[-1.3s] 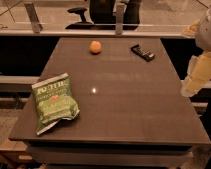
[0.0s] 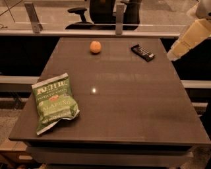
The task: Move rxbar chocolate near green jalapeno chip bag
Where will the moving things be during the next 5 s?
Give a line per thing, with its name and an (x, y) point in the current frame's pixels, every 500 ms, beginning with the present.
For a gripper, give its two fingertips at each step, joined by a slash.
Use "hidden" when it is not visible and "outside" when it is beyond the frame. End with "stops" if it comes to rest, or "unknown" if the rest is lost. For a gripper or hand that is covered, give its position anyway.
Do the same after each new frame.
robot gripper with yellow fingers: (171, 58)/(188, 14) (164, 48)/(184, 15) (159, 42)/(179, 18) (155, 39)/(174, 21) (152, 39)/(171, 22) (147, 42)/(165, 25) (142, 45)/(160, 29) (139, 49)/(158, 30) (136, 53)/(159, 34) (136, 55)/(160, 36) (137, 56)/(160, 37)

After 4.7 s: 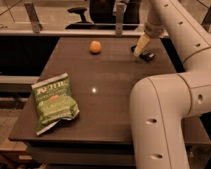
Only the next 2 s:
robot gripper with yellow fingers: (136, 55)/(161, 36) (138, 57)/(160, 37) (138, 58)/(160, 42) (139, 57)/(153, 47) (141, 55)/(148, 49)

